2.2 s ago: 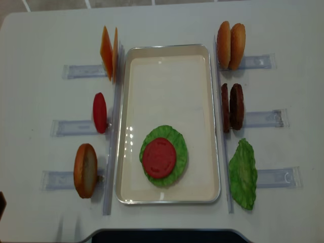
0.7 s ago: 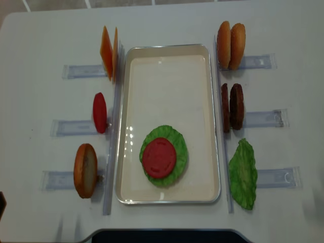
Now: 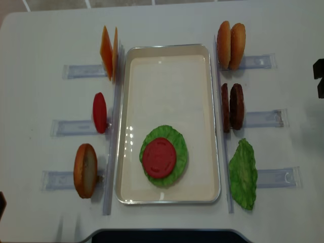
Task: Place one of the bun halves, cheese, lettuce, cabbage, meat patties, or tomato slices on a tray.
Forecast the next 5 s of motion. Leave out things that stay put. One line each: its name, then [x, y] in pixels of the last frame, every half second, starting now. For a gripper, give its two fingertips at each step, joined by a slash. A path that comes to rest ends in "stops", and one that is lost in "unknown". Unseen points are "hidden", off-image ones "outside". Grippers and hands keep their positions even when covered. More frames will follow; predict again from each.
black robot gripper: [320, 98]/[323, 100] [305, 79]/[323, 81] [264, 75]/[292, 78] [226, 93]/[255, 94] [208, 101]/[236, 100] [209, 106]/[235, 104] [211, 106]/[235, 105] [211, 107]/[235, 106] [210, 109]/[233, 108] [210, 110]/[232, 109] [215, 109]/[232, 108]

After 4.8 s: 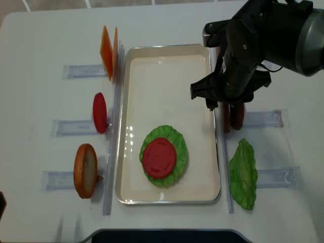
brown meat patty: [225, 108] [225, 108] [227, 108] [226, 104] [211, 102] [188, 113] [172, 128] [157, 139] [153, 149] [154, 154] [158, 155]
black robot gripper: [212, 110]/[232, 109] [219, 108]/[231, 108] [222, 108]/[230, 107] [222, 101]/[229, 101] [207, 96]/[212, 96] [186, 108]/[190, 108] [172, 125]/[175, 123] [158, 137]/[161, 135] [154, 147]/[156, 144] [155, 152]/[157, 149] [160, 147]/[156, 143]

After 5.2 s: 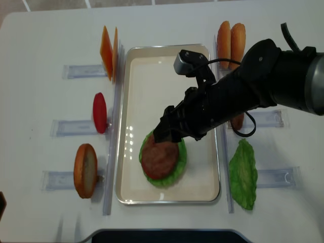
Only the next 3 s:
black robot gripper: [163, 144]/[155, 140] [196, 131]/[187, 128] [257, 115]/[245, 113] [309, 117]/[301, 116] [323, 120]/[323, 119] outside outside

